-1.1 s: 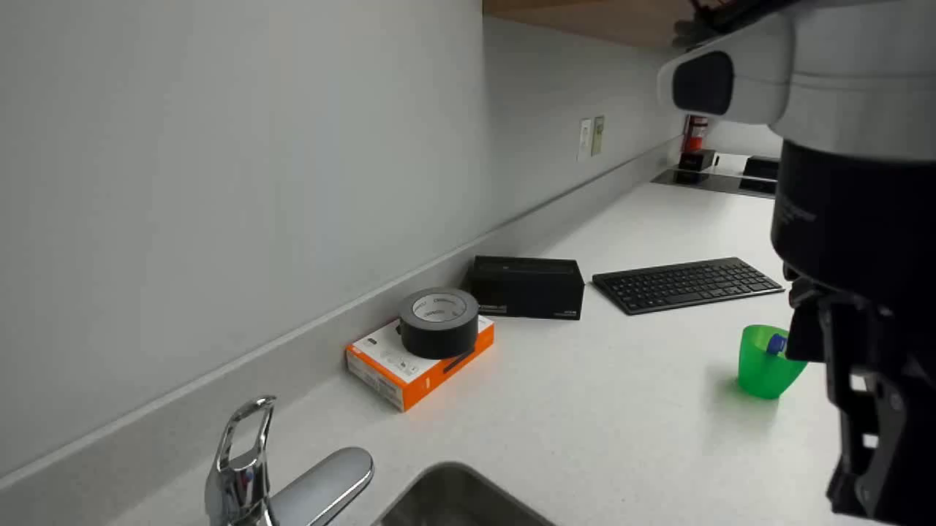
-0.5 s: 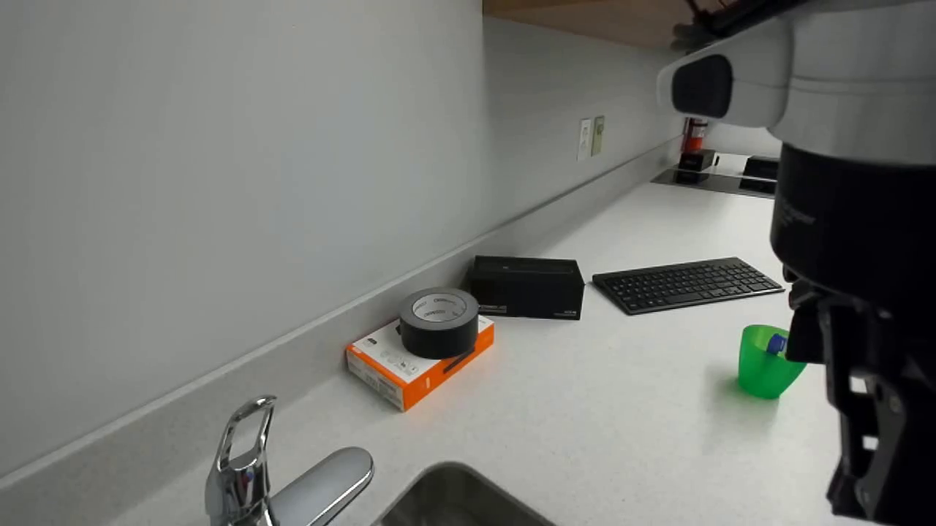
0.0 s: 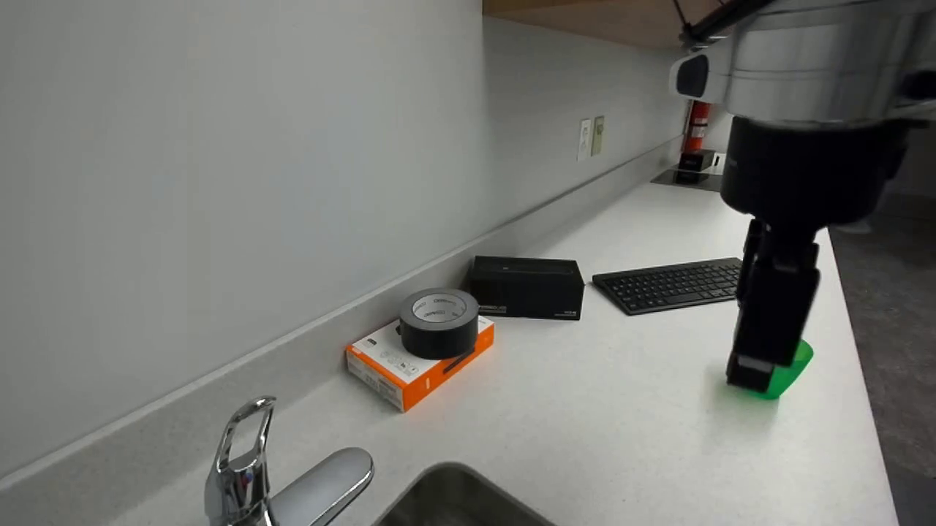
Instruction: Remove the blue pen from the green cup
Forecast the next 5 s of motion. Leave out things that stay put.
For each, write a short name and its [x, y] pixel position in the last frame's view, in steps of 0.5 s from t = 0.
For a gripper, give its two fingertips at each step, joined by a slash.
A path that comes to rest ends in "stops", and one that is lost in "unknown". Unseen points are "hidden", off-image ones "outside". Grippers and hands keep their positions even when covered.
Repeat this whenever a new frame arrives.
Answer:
blue pen: hidden [763, 365] [763, 365] [763, 365] [763, 365] [763, 365] [763, 365] [754, 346] [723, 309] [671, 292] [564, 362]
green cup: [772, 361] [772, 361] [772, 361] [772, 361] [772, 361] [772, 361] [772, 361] [753, 355] [747, 353] stops
black robot gripper: [747, 384]/[771, 335] [753, 305]/[790, 273] [751, 307]/[789, 274] [757, 333]/[795, 295] [766, 351]/[804, 309] [775, 365]/[811, 321] [780, 354]/[795, 338] [777, 337]/[788, 327] [756, 300]/[766, 292] [709, 285]/[718, 277] [592, 373]/[601, 364]

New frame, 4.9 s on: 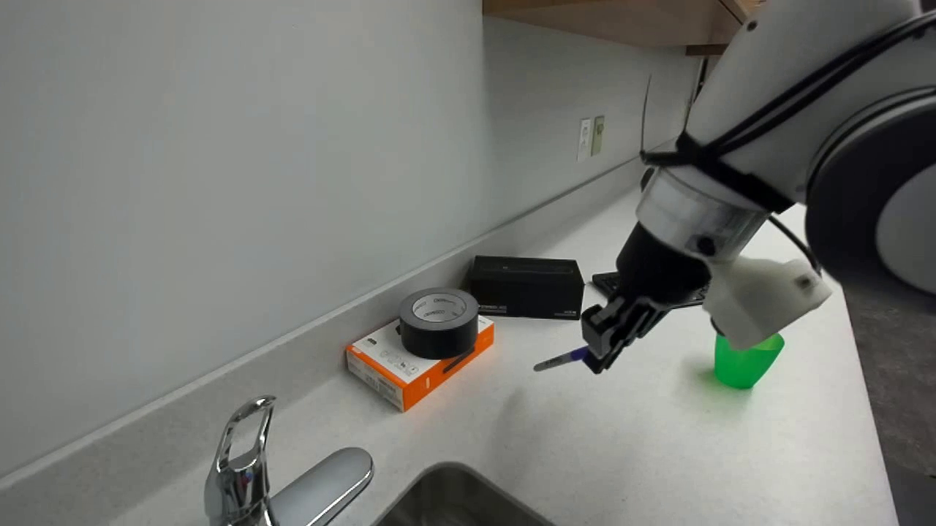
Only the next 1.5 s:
blue pen: [567, 358] [536, 389] [498, 415] [474, 419]
black robot gripper: [595, 367]/[604, 358] [576, 402]/[592, 390] [565, 408]/[602, 387] [559, 402]/[611, 374]

